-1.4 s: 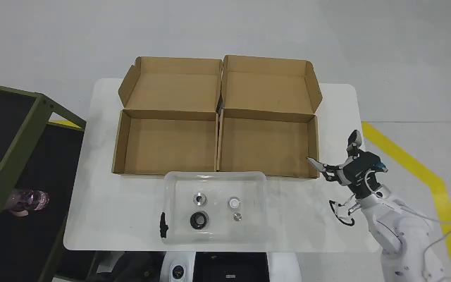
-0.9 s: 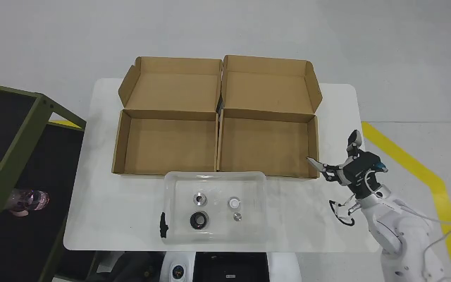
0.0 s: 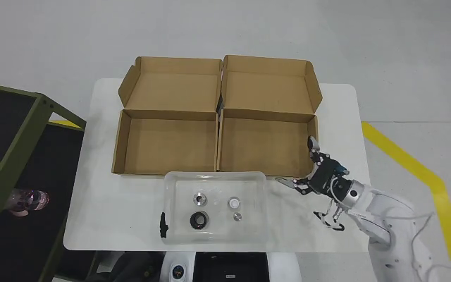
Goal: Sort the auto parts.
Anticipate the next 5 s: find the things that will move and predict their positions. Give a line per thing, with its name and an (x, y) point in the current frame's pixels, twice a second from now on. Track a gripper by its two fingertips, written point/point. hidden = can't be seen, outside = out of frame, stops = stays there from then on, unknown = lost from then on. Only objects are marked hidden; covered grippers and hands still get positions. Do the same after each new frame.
small white bottle: (234, 204) (234, 204) (234, 204) (234, 204) (234, 204) (234, 204) (233, 203) (226, 196) (236, 180) (247, 161) (247, 144)
robot's right gripper: (275, 181)/(304, 138) (251, 209)/(266, 154) (235, 223)/(242, 170) (231, 230)/(234, 179) (228, 229)/(231, 184) (229, 217)/(232, 187) (227, 209)/(228, 194) (221, 204)/(222, 188) (225, 193)/(227, 175) (239, 169)/(245, 151) (241, 148)/(248, 134)

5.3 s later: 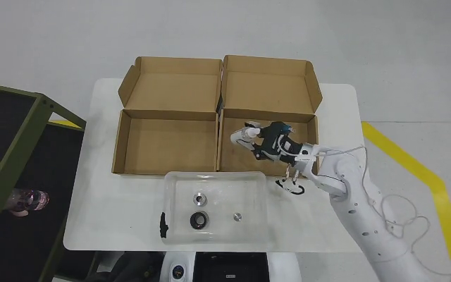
small white bottle: (244, 135) (240, 134) (237, 133) stops
robot's right gripper: (238, 140)/(244, 127) (235, 133)/(241, 122) (230, 134)/(236, 122) (228, 145)/(246, 106) (229, 168)/(242, 118) (227, 208)/(229, 156) (230, 228)/(227, 177) (236, 233)/(229, 184) (238, 235)/(230, 189) (236, 226)/(231, 203) (230, 219)/(228, 214)

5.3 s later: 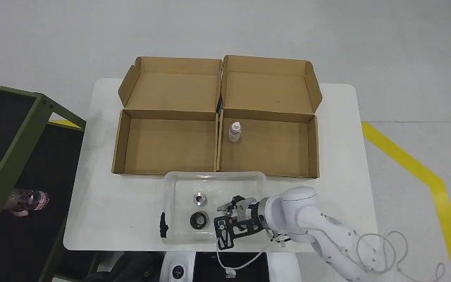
small silver-capped vial: (228, 214) (220, 201) (211, 187) (221, 175) (230, 163) (243, 157) hidden hidden hidden hidden (256, 138)
robot's right gripper: (223, 216)/(222, 210) (208, 211)/(207, 205) (208, 193)/(208, 185) (221, 178)/(221, 170) (227, 167)/(228, 159) (237, 163)/(238, 156) (247, 144)/(248, 139) (253, 141)/(254, 136) (252, 140)/(254, 135) (248, 145)/(253, 126) (250, 149)/(258, 126)

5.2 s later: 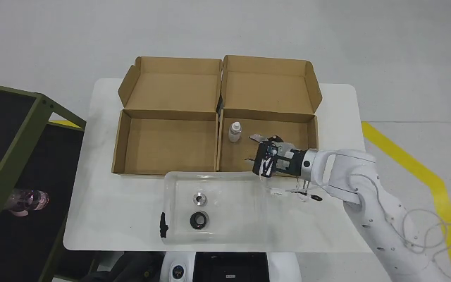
silver metal bushing: (200, 200) (200, 200) (200, 200) hidden hidden hidden hidden hidden (188, 192) (189, 175) (189, 159)
robot's right gripper: (246, 161)/(252, 137) (224, 195)/(225, 170) (207, 208)/(205, 183) (203, 207)/(202, 185) (201, 208)/(199, 186) (199, 210)/(197, 188) (196, 205)/(195, 192) (191, 205)/(190, 192) (183, 202)/(182, 187) (179, 188)/(178, 171) (182, 169)/(184, 151)

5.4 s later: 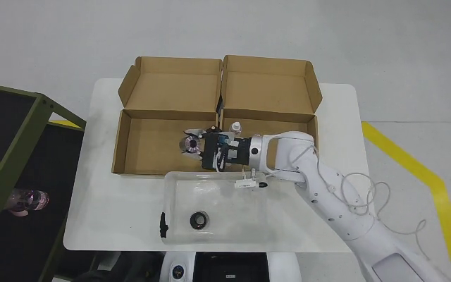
silver metal bushing: (190, 145) (189, 133) hidden hidden hidden hidden hidden hidden (199, 133) stops
robot's right gripper: (184, 151)/(186, 136) (183, 140)/(186, 126) (186, 134)/(188, 121) (188, 132)/(191, 120) (190, 137)/(192, 126) (192, 139)/(195, 128) (187, 140)/(190, 123) (171, 150)/(174, 128) (174, 183)/(174, 156) (180, 210)/(177, 182) (189, 224)/(186, 197)

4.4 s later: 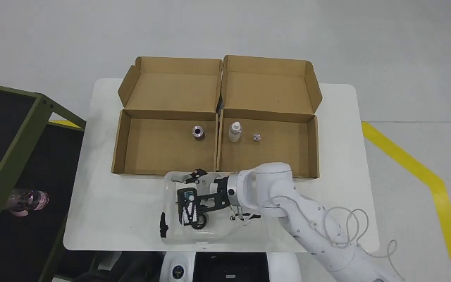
black ring bearing: (199, 220) (199, 220) (199, 220) (199, 220) (199, 219) (193, 217) (190, 209) (187, 201) (185, 191) (187, 174) (189, 157)
robot's right gripper: (178, 203)/(176, 176) (187, 221)/(184, 195) (195, 230)/(191, 203) (202, 235)/(196, 205) (198, 231)/(193, 203) (192, 227)/(188, 206) (185, 224)/(181, 203) (182, 215)/(179, 192) (182, 204)/(181, 179) (183, 191)/(183, 165) (182, 169)/(184, 144)

